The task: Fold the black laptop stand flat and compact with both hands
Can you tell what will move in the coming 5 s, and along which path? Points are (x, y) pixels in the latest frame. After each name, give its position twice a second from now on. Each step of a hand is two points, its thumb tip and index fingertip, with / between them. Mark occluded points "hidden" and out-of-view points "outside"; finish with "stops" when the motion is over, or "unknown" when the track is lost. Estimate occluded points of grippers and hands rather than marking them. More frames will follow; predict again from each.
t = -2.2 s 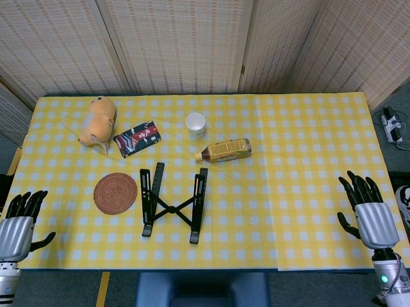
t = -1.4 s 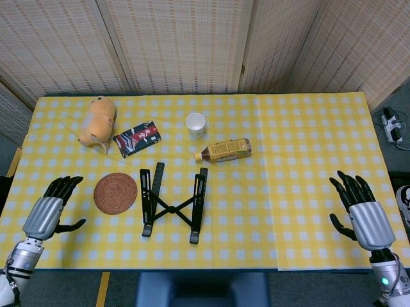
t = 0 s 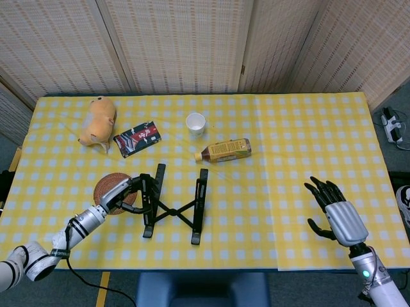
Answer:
black laptop stand: (174, 204) (174, 209) (172, 210) stops
left hand: (151, 209)/(158, 184) (145, 229)/(154, 214) (141, 244)/(152, 224) (141, 248)/(154, 227) (143, 246)/(154, 225) (143, 244)/(155, 220) (140, 240)/(153, 209) (139, 242)/(151, 214) (141, 240)/(149, 219) (142, 236)/(146, 223) (142, 232)/(143, 224)
right hand: (309, 219)/(305, 184) (274, 226)/(267, 189) (224, 240)/(213, 209) (204, 243)/(191, 212) (201, 241)/(189, 216) (202, 241)/(190, 223) (202, 242)/(190, 228) (200, 251)/(187, 229) (199, 250)/(186, 225) (199, 249)/(187, 222) (199, 248)/(187, 222)

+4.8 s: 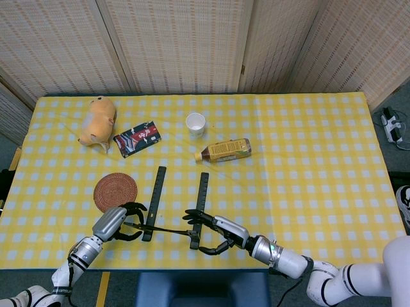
left hand: (142, 232)/(143, 224) (143, 232)/(143, 224) (144, 233)/(146, 225) (145, 233)/(147, 226) (145, 235)/(151, 227) (133, 233)/(139, 209) (125, 228)/(133, 207) (125, 217)/(135, 195) (132, 202)/(145, 177) (144, 198)/(160, 169) (152, 199)/(165, 170)
right hand: (199, 248)/(187, 222) (199, 248)/(188, 222) (199, 247)/(188, 222) (199, 246)/(188, 221) (199, 250)/(185, 218) (197, 234)/(187, 200) (202, 207)/(200, 173) (218, 197)/(220, 162) (223, 220)/(210, 188) (227, 222)/(209, 193) (229, 219)/(209, 195)

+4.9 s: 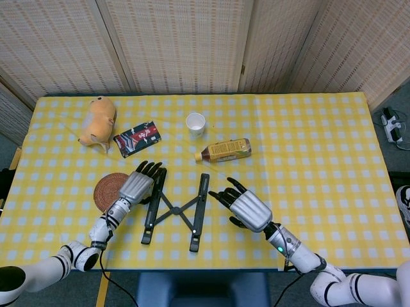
black laptop stand: (176, 210) (182, 212) (183, 212) (182, 212) (182, 212) (183, 214) stops
left hand: (151, 198)/(164, 169) (157, 200)/(169, 171) (158, 202)/(168, 172) (158, 203)/(168, 174) (160, 204)/(169, 178) (166, 210)/(175, 182) (161, 212)/(170, 178) (147, 207)/(155, 169) (140, 205)/(144, 166) (136, 204)/(139, 165) (135, 204)/(138, 165)
right hand: (230, 218)/(209, 192) (224, 221)/(209, 209) (213, 226)/(197, 218) (208, 228)/(192, 219) (203, 229)/(187, 219) (198, 230)/(182, 220) (193, 231)/(171, 217) (189, 232)/(164, 219) (190, 227)/(165, 217) stops

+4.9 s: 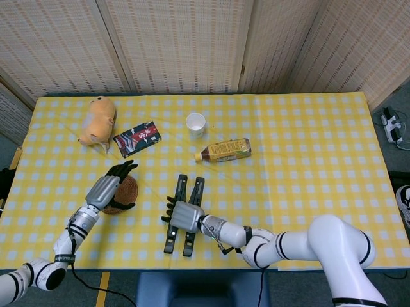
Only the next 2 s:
left hand: (135, 204)/(138, 165) (136, 204)/(140, 165) (104, 199)/(102, 160) (74, 202)/(66, 161) (57, 226)/(45, 185)
right hand: (191, 228)/(161, 218) (193, 226)/(167, 216) (228, 211)/(206, 187) (269, 203)/(255, 166) (321, 217)/(325, 175)

